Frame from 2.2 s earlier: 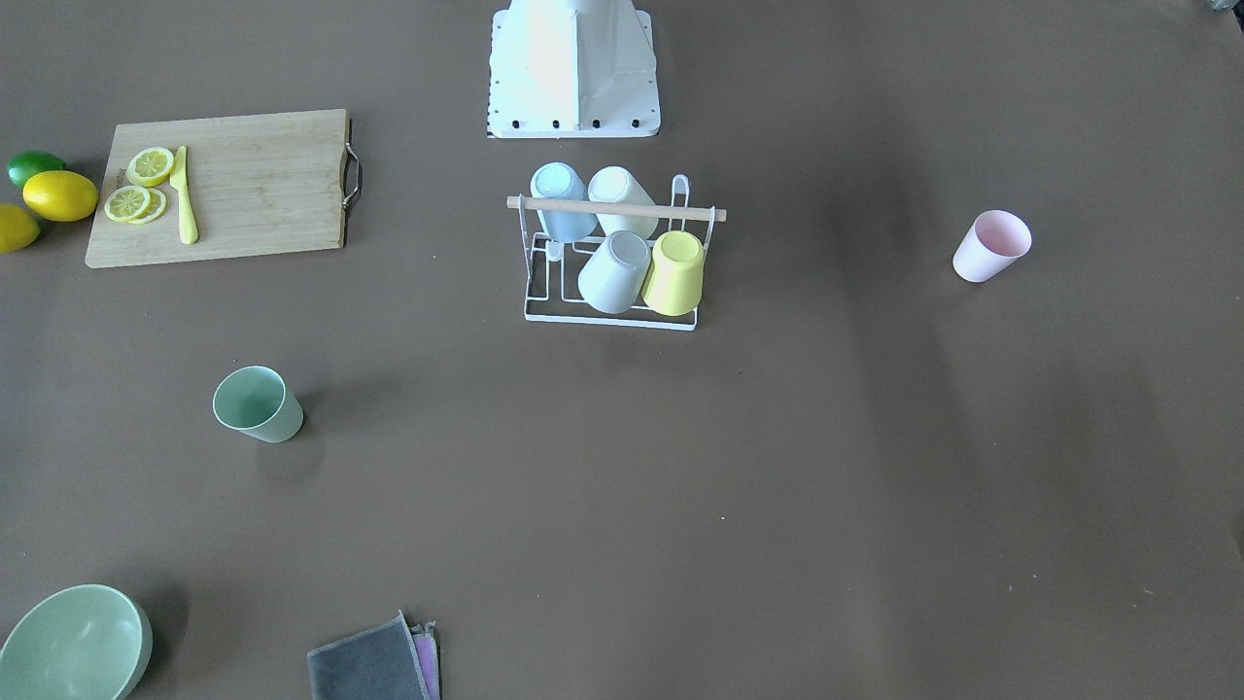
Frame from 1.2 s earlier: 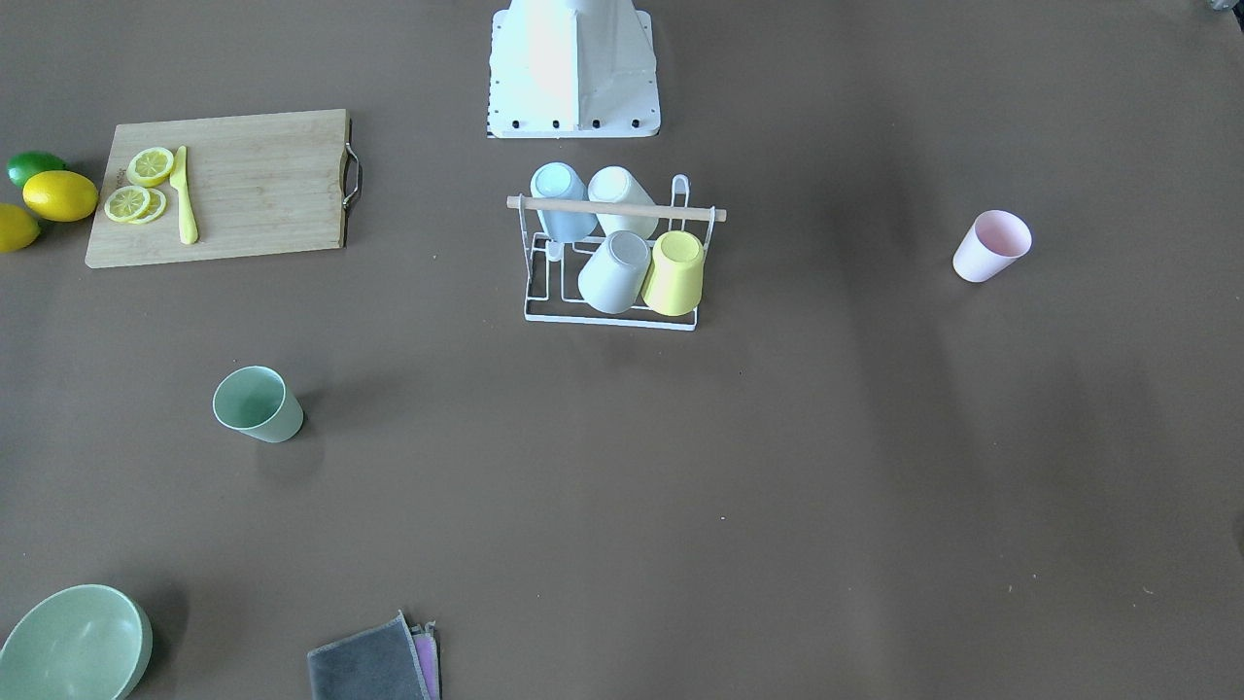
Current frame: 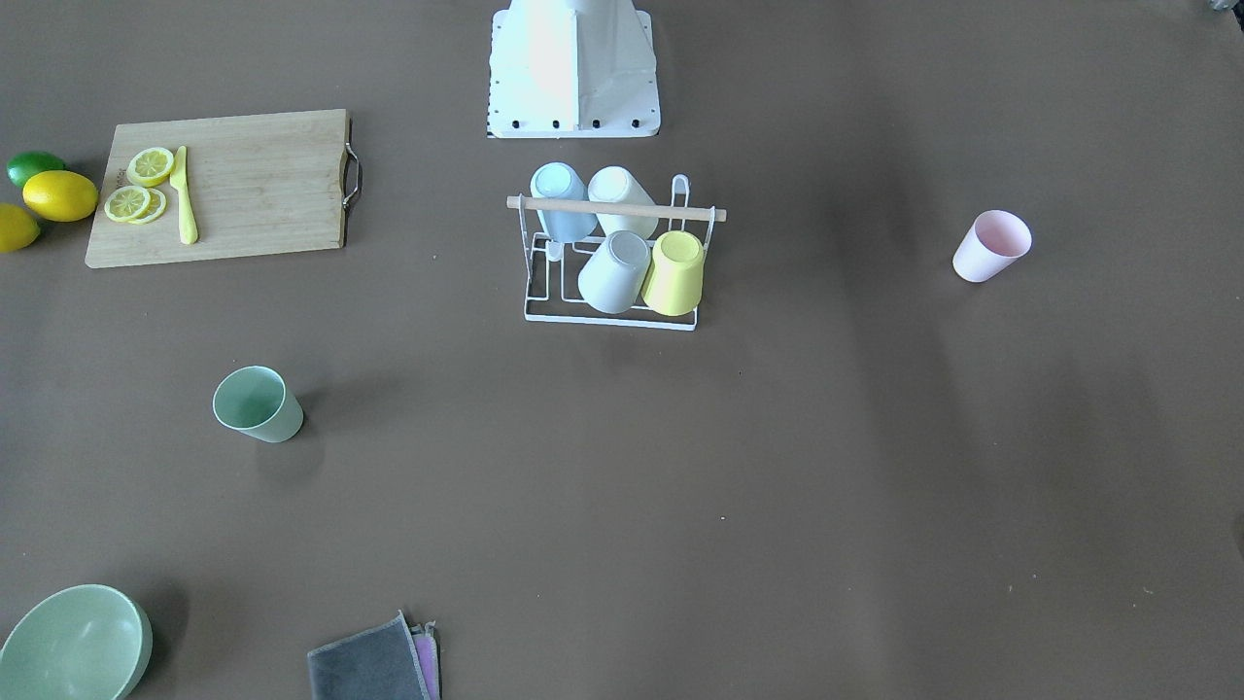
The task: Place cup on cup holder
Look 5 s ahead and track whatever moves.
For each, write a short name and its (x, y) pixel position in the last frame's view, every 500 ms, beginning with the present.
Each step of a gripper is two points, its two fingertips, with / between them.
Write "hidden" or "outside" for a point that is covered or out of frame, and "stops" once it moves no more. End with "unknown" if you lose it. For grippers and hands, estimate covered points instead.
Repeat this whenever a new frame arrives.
robot's left gripper: outside outside outside outside outside outside outside/(1240, 303) outside/(1176, 273) (1196, 269)/(1108, 265) (1075, 283)/(1005, 256) (1034, 280)/(973, 248)
robot's right gripper: outside outside outside outside (90, 336)/outside (144, 401)/(46, 422) (185, 467)/(88, 486) (223, 509)/(129, 527) (269, 495)/(183, 512) (295, 471)/(215, 482) (294, 464)/(215, 476)

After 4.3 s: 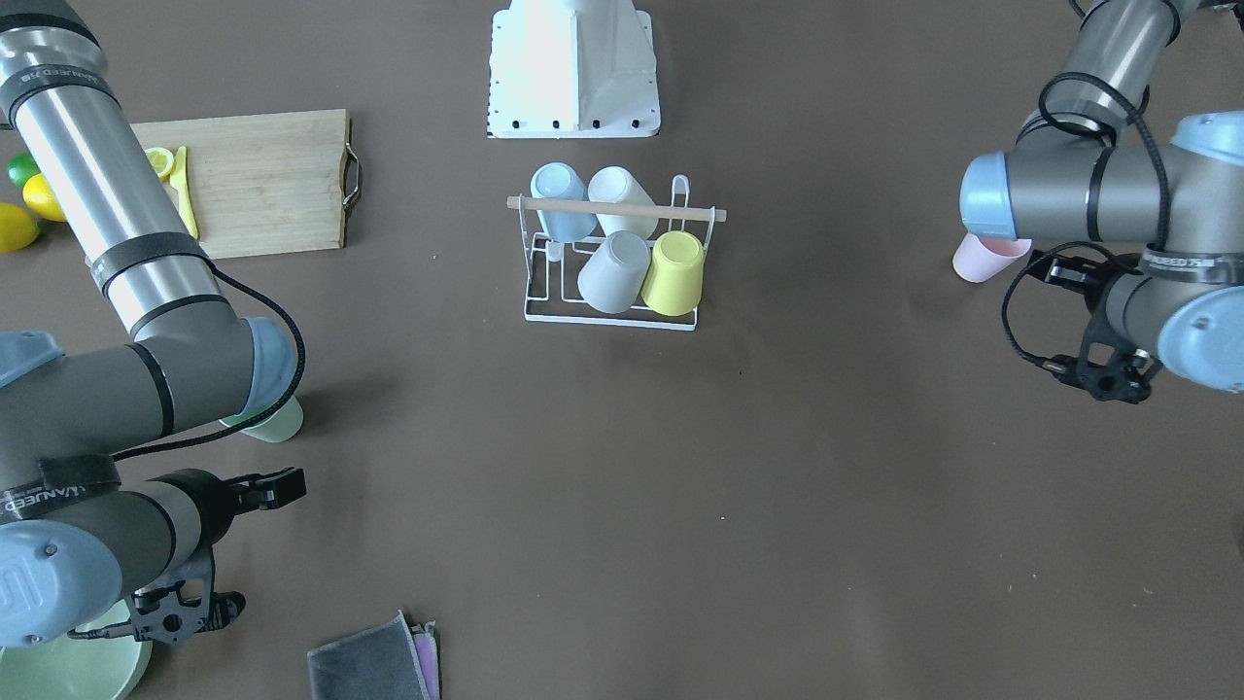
green cup: (259, 404) hidden hidden hidden hidden hidden hidden hidden hidden hidden (245, 430)
robot's left gripper: (1127, 281)/(1049, 261) (1045, 282)/(981, 252) (1024, 280)/(966, 246) (1027, 289)/(973, 251) (1010, 288)/(959, 249) (1009, 281)/(960, 242) (1015, 275)/(966, 235) (1022, 269)/(975, 230) (1026, 257)/(979, 222) (1026, 249)/(983, 218) (1021, 236)/(983, 211)
robot's right gripper: (289, 479)/(206, 492) (294, 468)/(215, 480) (298, 456)/(220, 468) (295, 442)/(218, 454) (295, 436)/(220, 447) (305, 432)/(231, 442) (312, 423)/(238, 432) (317, 413)/(245, 421) (308, 409)/(255, 414) (302, 413)/(245, 420) (302, 440)/(243, 453)

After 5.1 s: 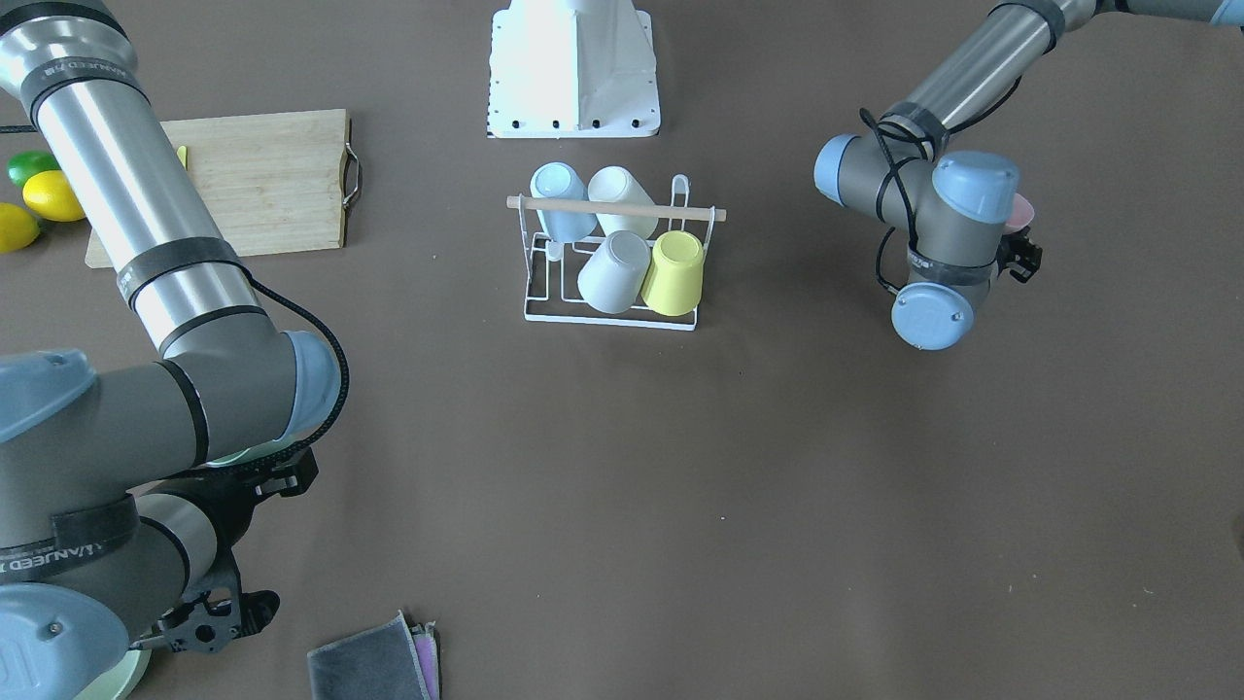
green cup: (245, 430) (276, 467) (306, 504) (337, 541) (380, 488) (424, 431) (468, 371) (515, 328) (549, 294) (575, 262) (584, 240)
pink cup: (1001, 224) (981, 207) (960, 190) (940, 174) (894, 159) (847, 145) (798, 120) (764, 107) (737, 96) (713, 106) (698, 131)
robot's left gripper: (1020, 230)/(981, 205) (1012, 192)/(969, 174) (979, 193)/(934, 176) (961, 180)/(915, 161) (935, 185)/(887, 160) (865, 168)/(819, 140) (818, 141)/(772, 113) (789, 127)/(740, 104) (761, 108)/(709, 90) (732, 116)/(681, 101) (724, 164)/(672, 150)
robot's right gripper: (302, 449)/(242, 463) (312, 487)/(250, 507) (312, 514)/(248, 539) (379, 536)/(316, 566) (432, 500)/(376, 543) (468, 419)/(425, 475) (506, 352)/(475, 412) (551, 311)/(524, 372) (587, 267)/(565, 328) (610, 232)/(595, 290) (612, 212)/(601, 270)

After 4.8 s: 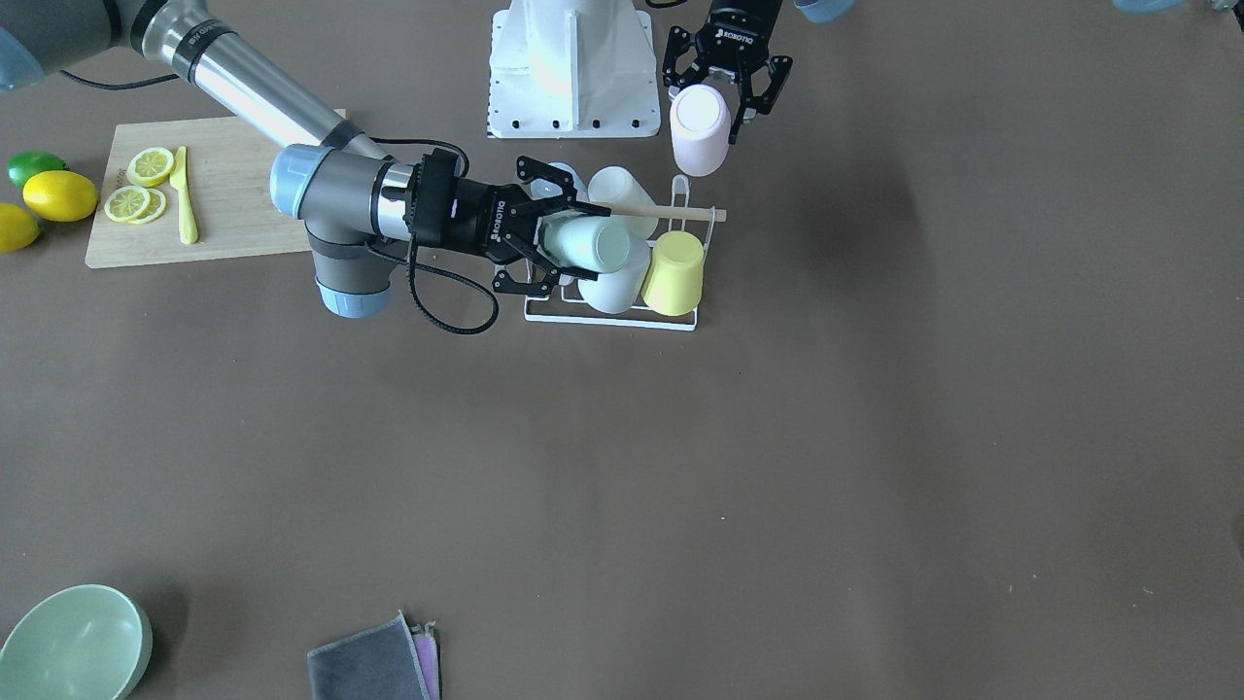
green cup: (587, 241) (578, 238) (570, 235) (562, 242) (556, 257) (552, 269) stops
pink cup: (700, 128) (694, 137) (689, 146) (685, 149) (683, 148) (682, 151) (682, 161) (682, 171) (682, 177) (682, 182) (682, 200)
robot's left gripper: (728, 144)/(676, 129) (715, 182)/(664, 167) (711, 179)/(660, 164) (706, 169)/(655, 153) (700, 167)/(650, 150) (709, 172)/(660, 155) (709, 182)/(661, 165) (705, 189)/(658, 171) (706, 196)/(659, 178) (707, 198)/(659, 180) (716, 185)/(652, 159)
robot's right gripper: (615, 219)/(602, 277) (606, 210)/(595, 267) (592, 210)/(582, 267) (588, 211)/(578, 268) (577, 198)/(563, 277) (550, 232)/(529, 314) (471, 382)/(420, 461) (430, 476)/(361, 543) (386, 533)/(302, 578) (335, 507)/(239, 532) (194, 451)/(90, 472)

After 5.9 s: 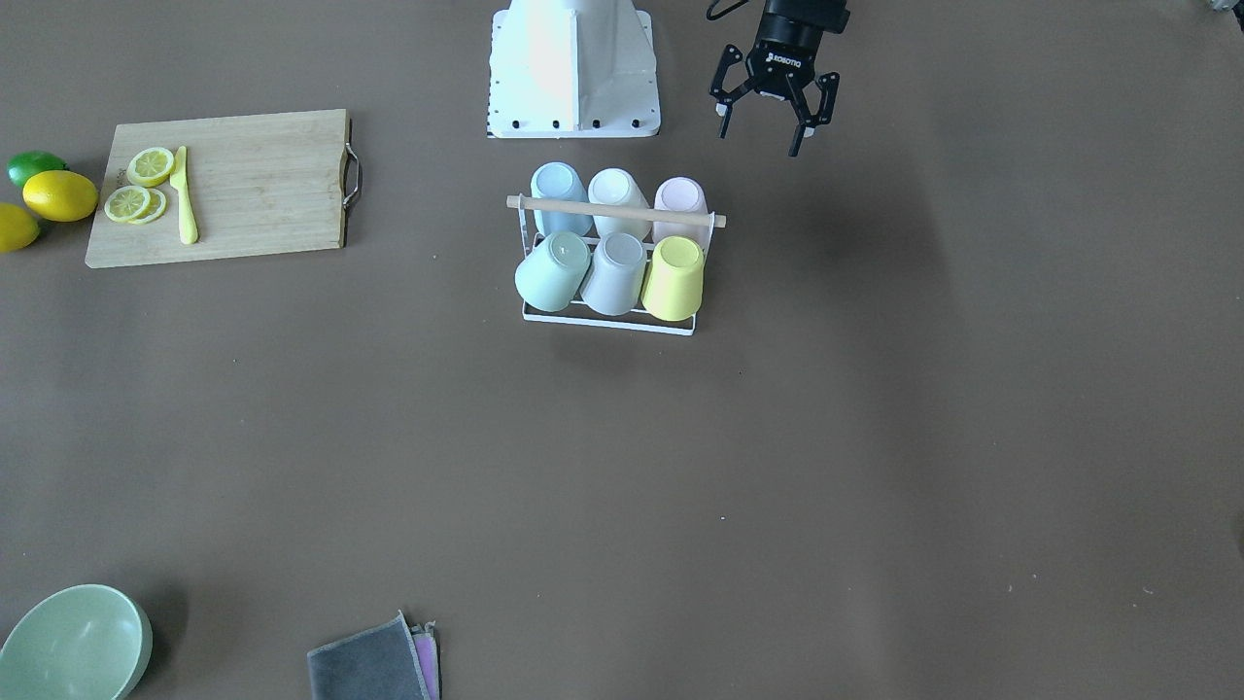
robot's left gripper: (806, 165)/(742, 151) (906, 215)/(839, 210) (1108, 246)/(1033, 248) outside outside outside outside outside outside outside outside

